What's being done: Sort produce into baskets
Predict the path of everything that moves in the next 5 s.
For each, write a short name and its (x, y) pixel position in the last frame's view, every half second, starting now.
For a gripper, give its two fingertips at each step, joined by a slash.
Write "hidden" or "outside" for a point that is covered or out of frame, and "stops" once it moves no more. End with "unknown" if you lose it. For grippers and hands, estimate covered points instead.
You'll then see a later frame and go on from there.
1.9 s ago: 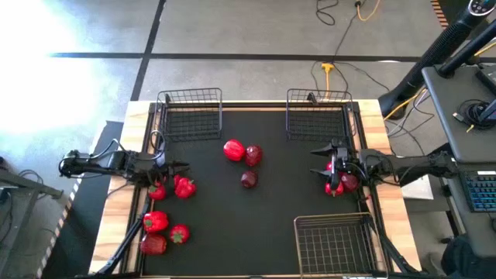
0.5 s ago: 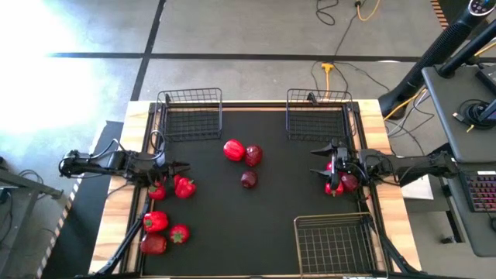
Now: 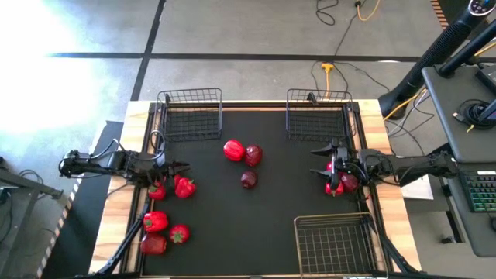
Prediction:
left gripper: (190, 164)/(190, 168) (190, 164)/(190, 168) (190, 164)/(190, 168) (190, 164)/(190, 168) (189, 160)/(190, 164) (186, 143)/(188, 147) (188, 135)/(190, 138) (194, 132)/(197, 136) (200, 130)/(205, 139) (200, 142)/(203, 156) (194, 163)/(190, 181)

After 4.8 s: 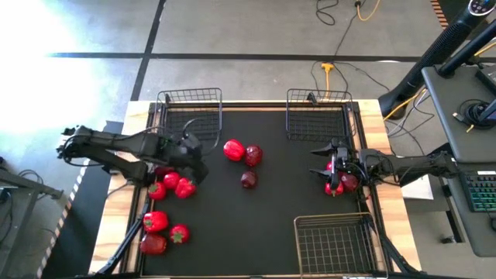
small red bell pepper: (184, 187) (184, 187) (184, 187) (184, 188) (184, 187) (183, 185) hidden (201, 106) (201, 112) stops
left gripper: (195, 160)/(194, 178) (192, 167)/(186, 185) (188, 174)/(177, 191) (189, 175)/(175, 191) (188, 177)/(175, 191) (189, 173)/(180, 186) (198, 146)/(195, 160) (197, 109)/(204, 122) (196, 106)/(206, 117) (196, 108)/(208, 116) (194, 108)/(210, 116)

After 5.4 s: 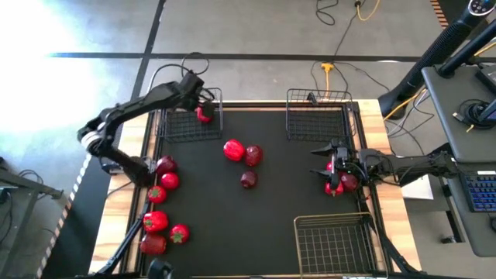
left gripper: (192, 105)/(209, 113) (193, 146)/(193, 162) (174, 194)/(158, 204) (179, 191)/(163, 203) (186, 195)/(171, 208) (177, 208)/(161, 220) (166, 215)/(148, 227) (165, 216)/(145, 228) stops

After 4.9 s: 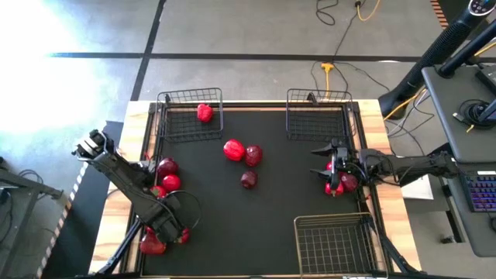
red bell pepper with green stem: (156, 224) (156, 223) hidden hidden hidden (177, 194) (192, 146) (186, 118) stops
left gripper: (164, 219)/(146, 229) (164, 218)/(147, 229) (164, 215)/(148, 226) (164, 212)/(148, 222) (170, 202)/(155, 212) (177, 189)/(163, 200) (191, 146)/(180, 157) (181, 113)/(188, 125) (179, 106)/(192, 117) (180, 105)/(196, 115) (180, 105)/(200, 114)

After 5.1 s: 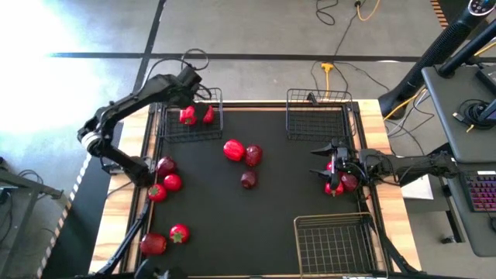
red bell pepper: (234, 150) (234, 150) (234, 150) (235, 151) (236, 152) (238, 154) (241, 157) (241, 157) (241, 159) (239, 157) (234, 146)
left gripper: (181, 105)/(201, 113) (201, 118)/(210, 132) (218, 130)/(219, 148) (226, 134)/(227, 153) (233, 139)/(236, 158) (239, 143)/(241, 163) (242, 146)/(243, 166) (240, 148)/(240, 165) (239, 150)/(238, 166) (238, 148)/(236, 163) (232, 137)/(232, 153)

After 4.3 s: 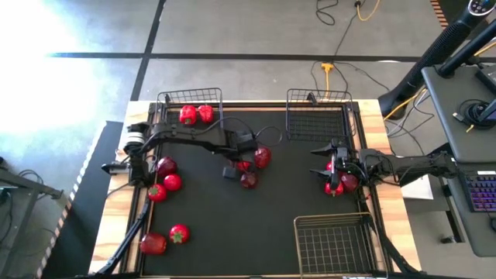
red bell pepper: (241, 161) (236, 150) (232, 140) (225, 130) (211, 126) (197, 122) (199, 119) (202, 119) (198, 124) stops
left gripper: (240, 152)/(238, 167) (235, 141)/(234, 157) (229, 131)/(230, 146) (222, 122)/(224, 137) (208, 119)/(214, 131) (194, 115)/(204, 126) (192, 110)/(207, 119) (193, 109)/(210, 116) (190, 115)/(205, 120) stops

